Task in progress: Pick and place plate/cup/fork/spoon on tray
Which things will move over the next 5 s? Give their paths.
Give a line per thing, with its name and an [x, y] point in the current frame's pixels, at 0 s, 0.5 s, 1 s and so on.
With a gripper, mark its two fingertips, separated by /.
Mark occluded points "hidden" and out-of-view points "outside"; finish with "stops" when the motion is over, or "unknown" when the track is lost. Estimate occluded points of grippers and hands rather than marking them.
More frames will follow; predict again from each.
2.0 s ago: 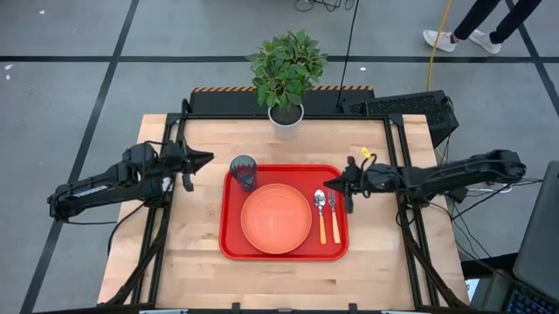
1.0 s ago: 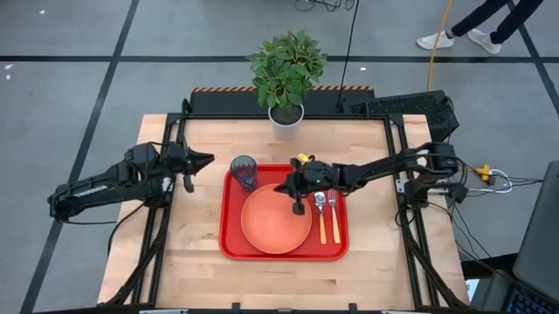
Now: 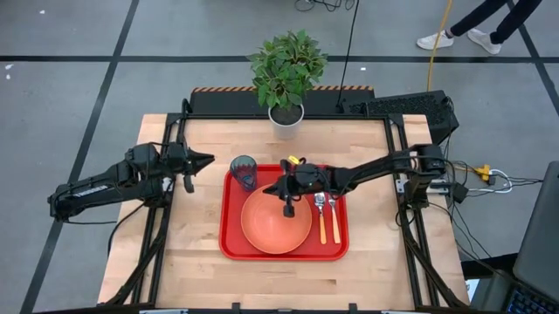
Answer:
robot's right gripper: [263, 191]/[263, 191] [262, 190]/[262, 190] [260, 188]/[260, 188] [259, 197]/[259, 197] [257, 189]/[257, 189] [256, 185]/[256, 185] [255, 182]/[255, 182] [255, 181]/[255, 181] [254, 179]/[254, 179] [254, 180]/[254, 180] [249, 182]/[249, 182]

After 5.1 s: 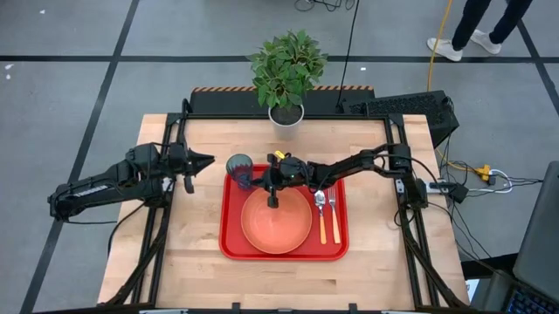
robot's left gripper: [215, 158]/[216, 160] [215, 159]/[216, 162] [216, 164]/[216, 167] [217, 170]/[217, 172] [219, 171]/[219, 173] [215, 169]/[215, 172] [219, 172]/[219, 175] [219, 182]/[219, 184] [219, 185]/[219, 188] [220, 196]/[219, 199] [219, 195]/[219, 198]
robot's right gripper: [250, 183]/[250, 183] [264, 195]/[264, 195] [308, 183]/[308, 183] [333, 184]/[333, 184] [335, 187]/[335, 187] [343, 183]/[343, 183] [346, 184]/[346, 184] [346, 185]/[346, 185] stops

